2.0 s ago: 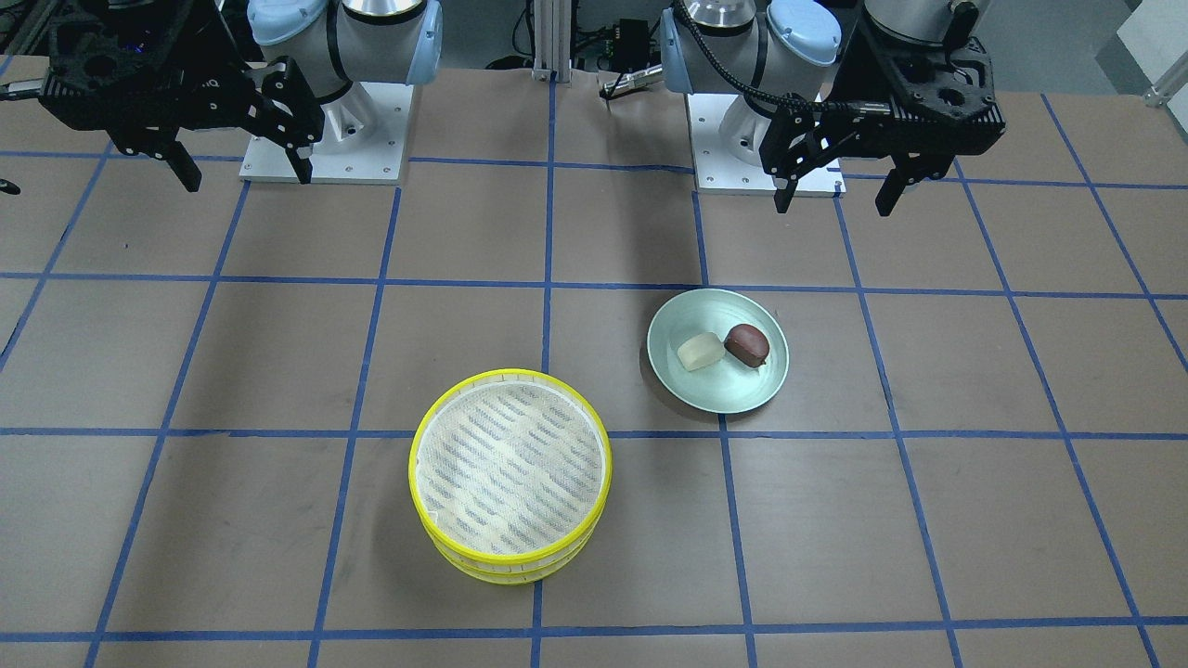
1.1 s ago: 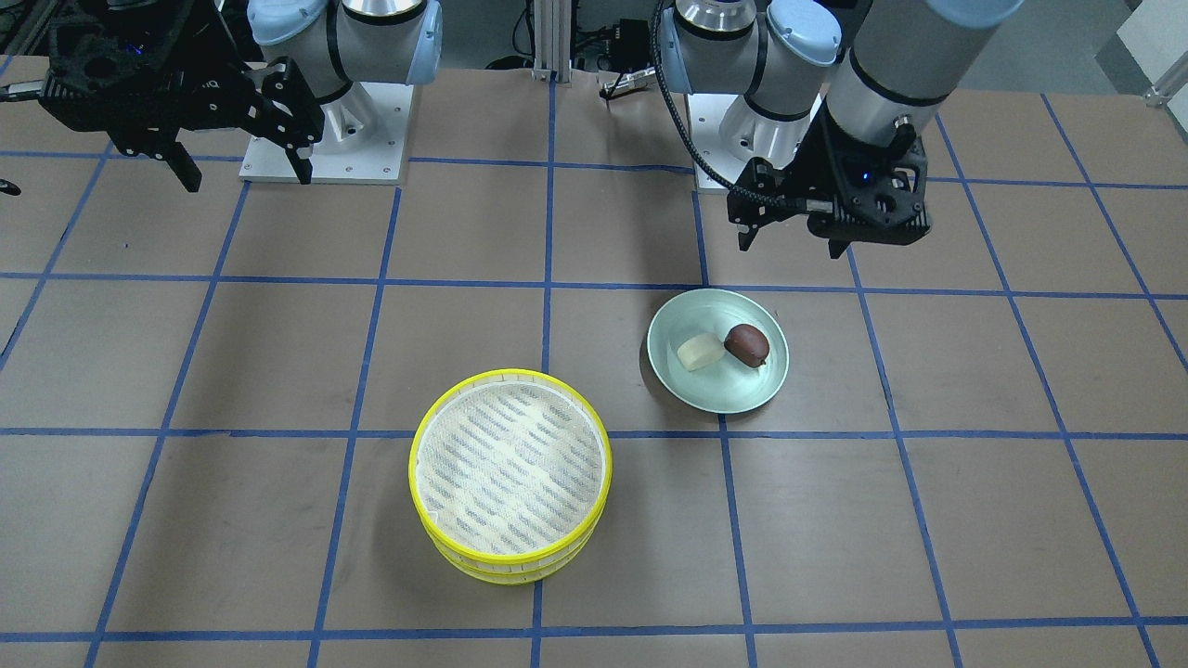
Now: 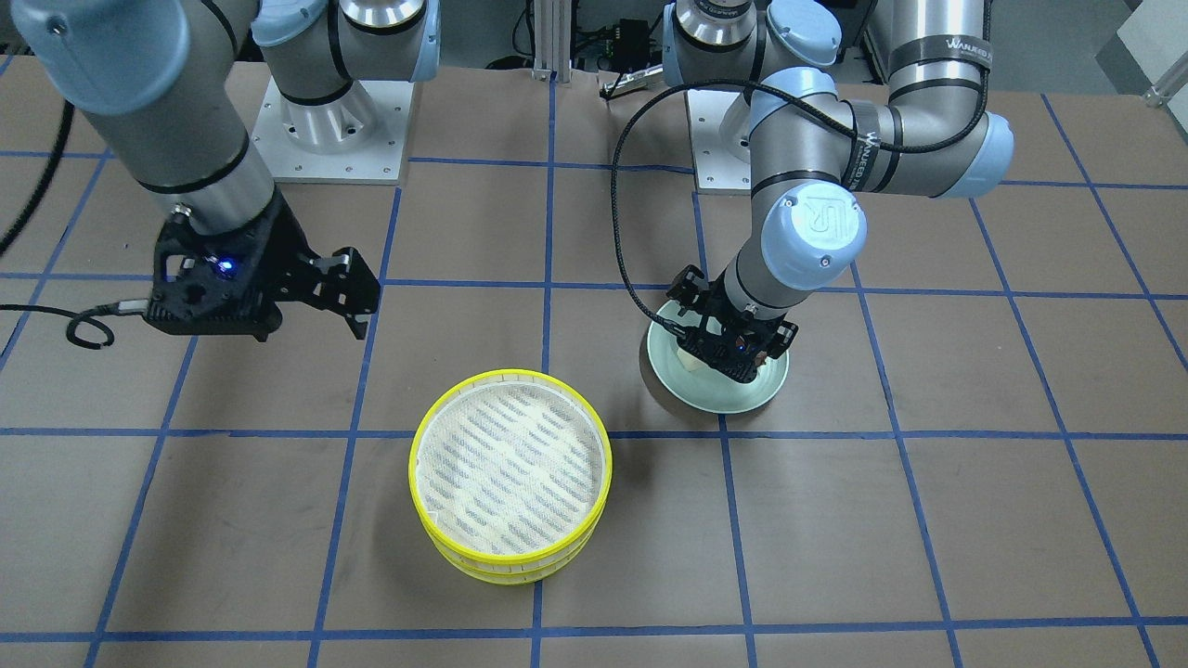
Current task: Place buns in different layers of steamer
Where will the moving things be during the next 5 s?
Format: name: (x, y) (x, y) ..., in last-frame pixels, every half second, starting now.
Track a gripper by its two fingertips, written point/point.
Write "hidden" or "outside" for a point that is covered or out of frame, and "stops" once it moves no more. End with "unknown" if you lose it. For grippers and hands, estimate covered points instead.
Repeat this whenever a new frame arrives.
yellow-rimmed steamer layer: (510, 469) (510, 469) (510, 469) (508, 465) (504, 456) (456, 441) (332, 418) (289, 408) (245, 398) (240, 395) (318, 407)
white bun: (700, 351) hidden hidden hidden hidden hidden (684, 391) (629, 420) (575, 450) (539, 469) (543, 466)
robot's left gripper: (745, 345)/(687, 311) (738, 359)/(683, 327) (729, 363)/(679, 333) (716, 355)/(681, 334) (705, 355)/(694, 349) (716, 356)/(709, 353) (694, 376)/(687, 373) (605, 425)/(598, 422) (561, 450)/(555, 447) (563, 457)/(538, 445) (589, 461)/(522, 428)
robot's right gripper: (357, 326)/(268, 328) (437, 397)/(357, 391) (453, 443)/(383, 436) (446, 448)/(408, 444) (430, 445)/(423, 444) (382, 426)/(375, 425) (207, 402)/(199, 401) (124, 385)/(117, 385) (122, 384)/(115, 384) (125, 384)/(118, 384) (155, 386)/(147, 386)

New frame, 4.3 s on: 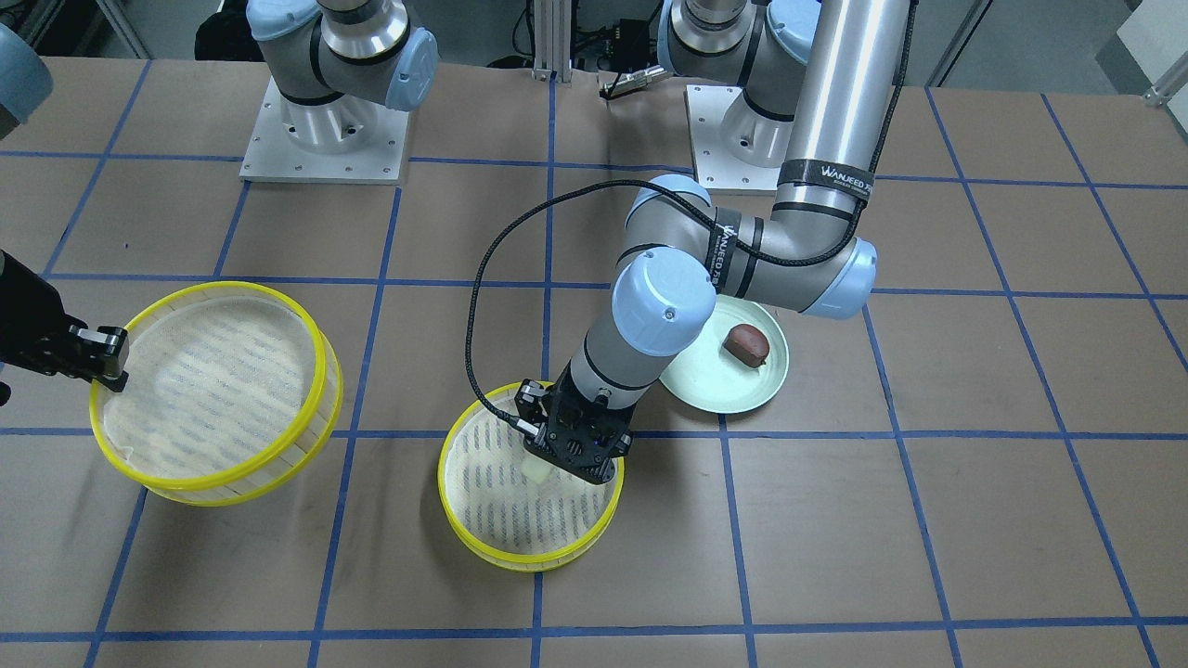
yellow-rimmed steamer layer: (215, 392) (293, 403) (371, 415) (449, 427) (503, 437) (540, 447) (534, 455) (532, 455) stops
brown bun: (746, 343) hidden hidden hidden hidden hidden (745, 344) (742, 347) (739, 350) (737, 366) (709, 383)
robot's left gripper: (558, 454)/(545, 448) (583, 462)/(520, 432) (643, 444)/(571, 417) (752, 414)/(679, 396) (778, 378)/(712, 362) (784, 363)/(723, 346) (775, 352)/(719, 335) (762, 344)/(722, 332) (745, 344)/(735, 342) (750, 367)/(739, 364) (727, 371)/(717, 369)
robot's right gripper: (124, 384)/(116, 383) (134, 384)/(126, 384) (240, 390)/(233, 389) (362, 402)/(355, 400) (451, 414)/(444, 412) (455, 424)/(448, 423) (445, 433)/(438, 432) (445, 433)/(438, 432) (443, 432)/(436, 431) (435, 432)/(426, 430) (426, 413)/(359, 400)

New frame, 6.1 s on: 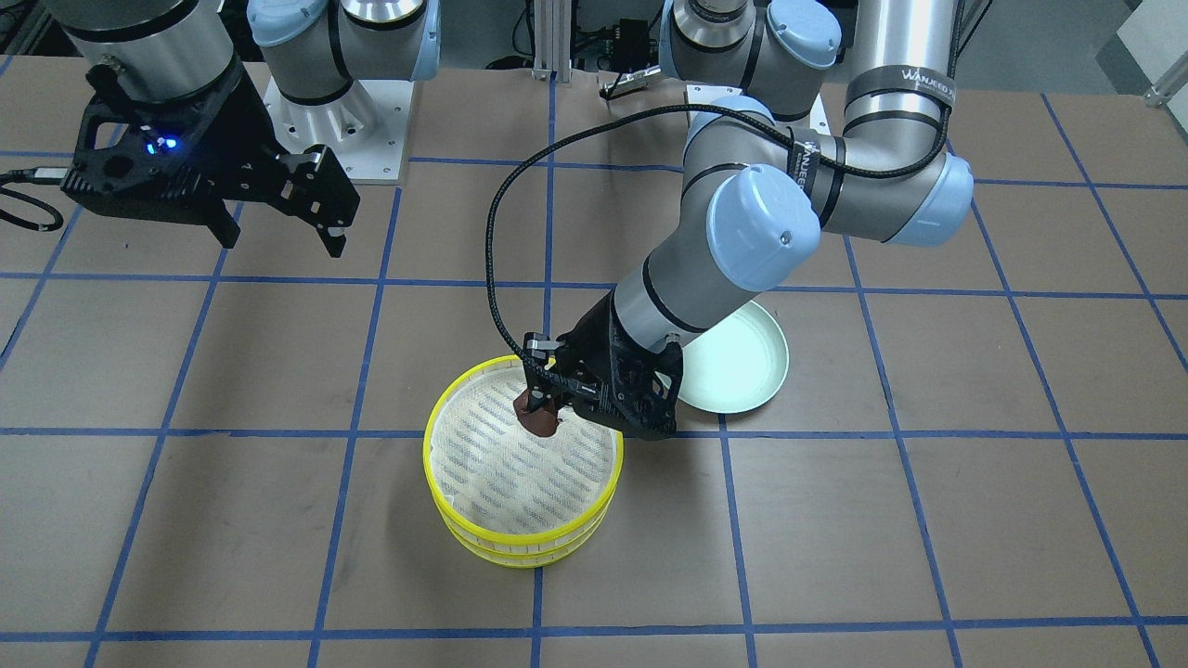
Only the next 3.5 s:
brown bun: (538, 416) (562, 436) (578, 451) stops
robot's left gripper: (545, 408)/(534, 404) (556, 428)/(514, 415) (574, 429)/(503, 408) (638, 408)/(561, 391) (737, 332)/(654, 320) (810, 254)/(723, 249) (840, 212)/(752, 210) (842, 208)/(754, 206)
robot's right gripper: (335, 251)/(239, 242) (358, 240)/(260, 232) stops

